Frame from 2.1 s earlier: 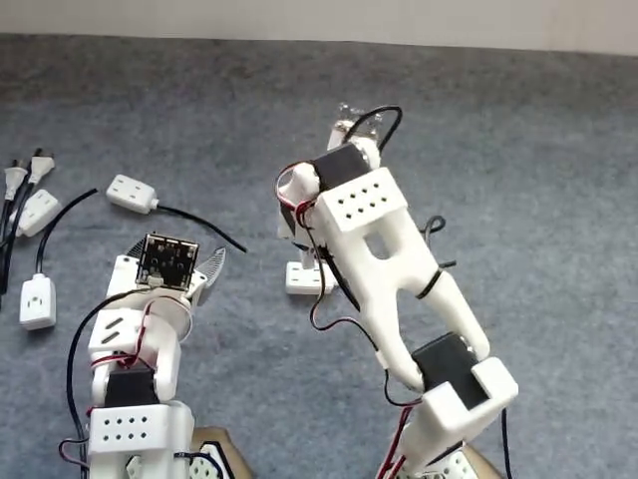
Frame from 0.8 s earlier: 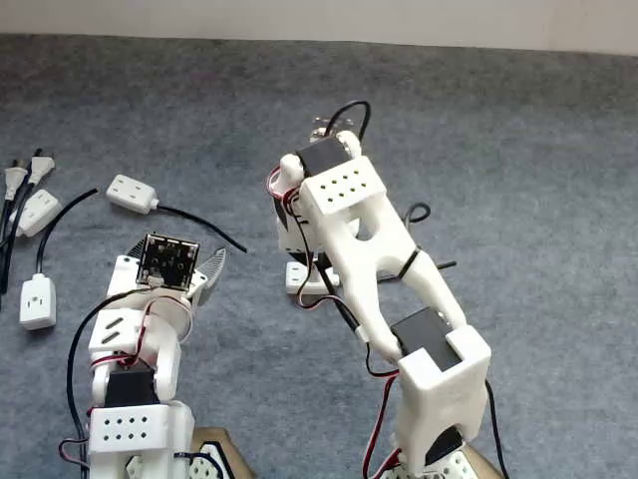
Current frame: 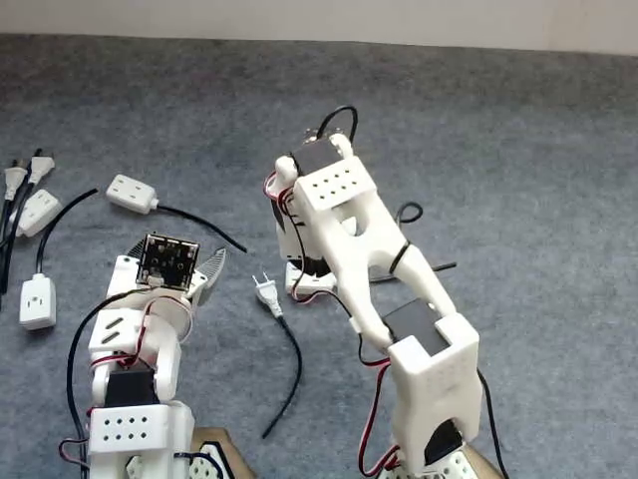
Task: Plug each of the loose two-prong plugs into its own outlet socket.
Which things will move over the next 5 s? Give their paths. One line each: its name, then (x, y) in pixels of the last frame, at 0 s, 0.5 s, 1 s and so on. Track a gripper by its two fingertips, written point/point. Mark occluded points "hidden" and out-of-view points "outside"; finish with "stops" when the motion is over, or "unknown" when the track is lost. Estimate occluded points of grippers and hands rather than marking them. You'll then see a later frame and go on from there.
white two-prong plug with black cord: (268, 296) (268, 296) hidden hidden hidden hidden hidden hidden hidden (301, 313) (330, 274)
left gripper: (154, 234)/(224, 249) (108, 244)/(188, 249) (83, 239)/(163, 240) (58, 235)/(139, 230) (47, 231)/(128, 225) (46, 230)/(127, 224) (45, 228)/(126, 222) (48, 229)/(129, 224) (54, 230)/(136, 227) (62, 232)/(139, 233) (92, 241)/(162, 253)
right gripper: (307, 273)/(323, 272) (267, 294)/(295, 280) (263, 299)/(293, 283) (259, 304)/(291, 286) (258, 306)/(288, 289) (259, 306)/(286, 291) (261, 306)/(283, 294) (272, 315)/(289, 303) (280, 333)/(292, 321) (299, 320)/(310, 308) (317, 270)/(329, 258)

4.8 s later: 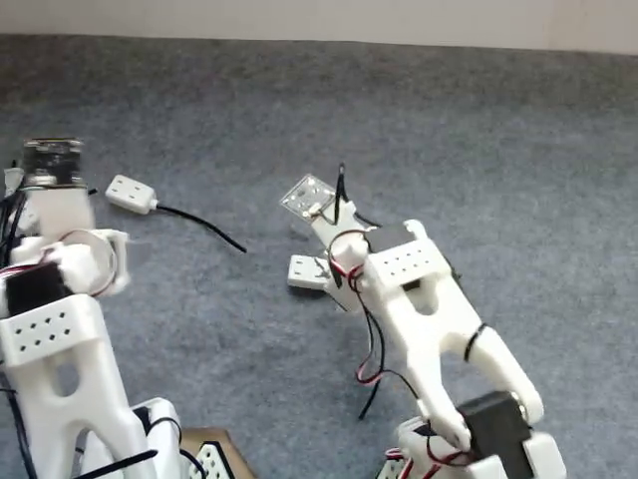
white two-prong plug with black cord: (330, 274) hidden hidden hidden hidden (277, 273) hidden (268, 286) stops
left gripper: (66, 236)/(139, 241) (133, 249)/(197, 271) (176, 234)/(245, 258) (201, 226)/(273, 250) (198, 227)/(268, 251) (196, 227)/(266, 251) (200, 227)/(270, 253) (197, 228)/(267, 256) (145, 226)/(218, 241) (93, 224)/(170, 226) (62, 223)/(142, 218)
right gripper: (327, 282)/(339, 270) (302, 250)/(314, 239) (306, 245)/(318, 234) (303, 249)/(315, 238) (288, 267)/(299, 255) (273, 281)/(285, 269) (266, 280)/(280, 267) (260, 283)/(282, 267) (256, 283)/(283, 270) (252, 282)/(284, 274) (252, 281)/(285, 275)

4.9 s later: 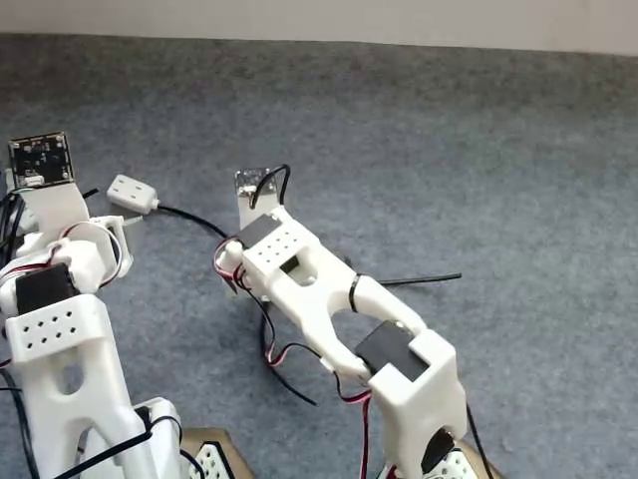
white two-prong plug with black cord: (265, 285) (265, 285) (265, 285) hidden hidden hidden hidden hidden hidden (278, 268) hidden
left gripper: (62, 223)/(142, 218) (62, 223)/(142, 218) (60, 223)/(140, 218) (59, 227)/(139, 223) (58, 231)/(138, 228) (57, 235)/(137, 234) (98, 241)/(166, 256) (150, 239)/(206, 264) (180, 249)/(253, 272) (183, 237)/(255, 263) (186, 237)/(257, 264)
right gripper: (250, 281)/(285, 275) (257, 279)/(283, 275) (256, 284)/(274, 281) (265, 282)/(280, 276) (274, 280)/(287, 271) (283, 278)/(293, 265) (285, 266)/(295, 253) (272, 259)/(282, 246) (257, 267)/(267, 254) (277, 275)/(287, 262) (268, 275)/(279, 263)

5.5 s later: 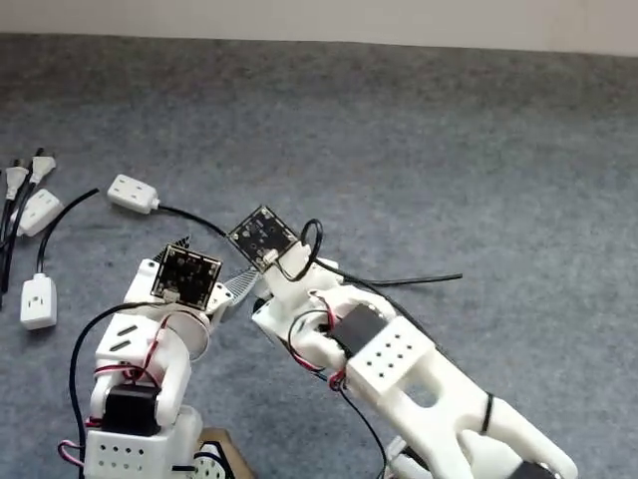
left gripper: (188, 237)/(259, 265) (185, 236)/(256, 262) (181, 240)/(252, 262) (163, 239)/(237, 256) stops
right gripper: (258, 275)/(270, 263) (262, 260)/(274, 249) (272, 237)/(284, 226) (287, 239)/(300, 229) (299, 244)/(314, 237) (312, 250)/(328, 245) (320, 253)/(335, 249) (313, 257)/(330, 253) stops

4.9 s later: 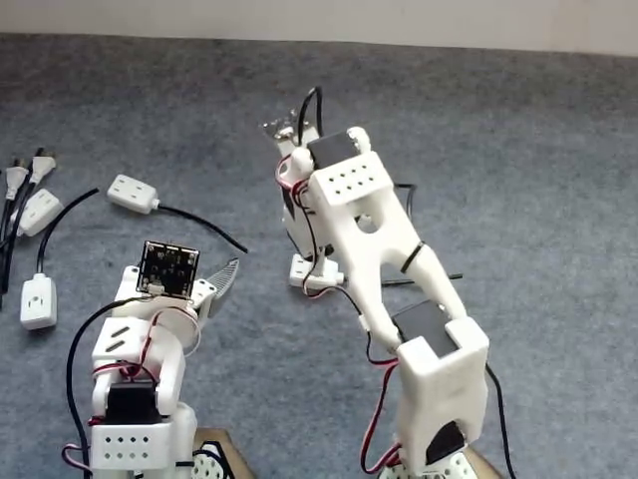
white outlet socket with black cord: (315, 272) (315, 272) (317, 272) (317, 272) (317, 273) (316, 274) (315, 274) (314, 270) (308, 227) (309, 172) (325, 126)
left gripper: (164, 242)/(237, 258) (164, 242)/(237, 258) (164, 242)/(237, 258) (164, 242)/(237, 258) (163, 242)/(236, 258) (162, 242)/(235, 258) (162, 242)/(235, 258) (159, 242)/(233, 257) (155, 242)/(230, 256) (131, 244)/(208, 252) (119, 251)/(196, 256)
right gripper: (311, 257)/(328, 252) (315, 258)/(332, 253) (320, 247)/(337, 243) (320, 247)/(337, 243) (318, 253)/(334, 249) (315, 259)/(332, 254) (313, 261)/(330, 256) (310, 251)/(327, 247) (306, 210)/(322, 206) (308, 158)/(324, 154) (326, 122)/(346, 118)

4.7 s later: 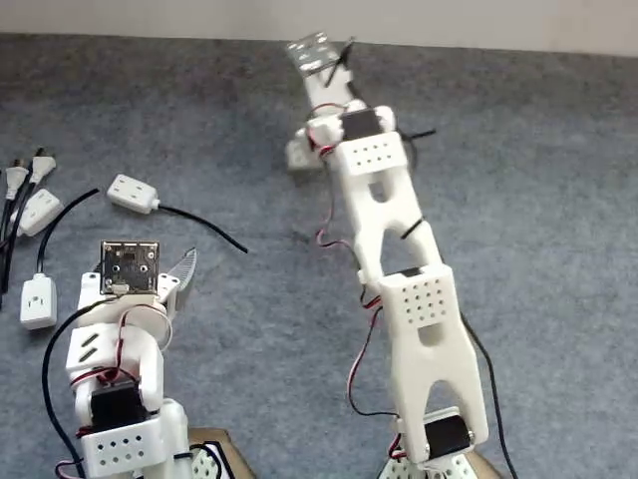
white outlet socket with black cord: (312, 153) (334, 109) (334, 121) (334, 128) stops
left gripper: (116, 245)/(194, 249) (122, 254)/(197, 260) (119, 258)/(197, 265) (91, 262)/(171, 263) (57, 261)/(141, 259) (78, 232)/(162, 239) (98, 199)/(181, 201) (114, 180)/(196, 174) (70, 189)/(148, 174) (96, 193)/(164, 184) (109, 198)/(157, 196)
right gripper: (310, 140)/(326, 136) (336, 110)/(360, 106) (300, 165)/(326, 158) (283, 219)/(310, 210) (304, 263)/(330, 253) (335, 310)/(359, 298) (354, 342)/(377, 329) (358, 350)/(381, 337) (350, 357)/(373, 344) stops

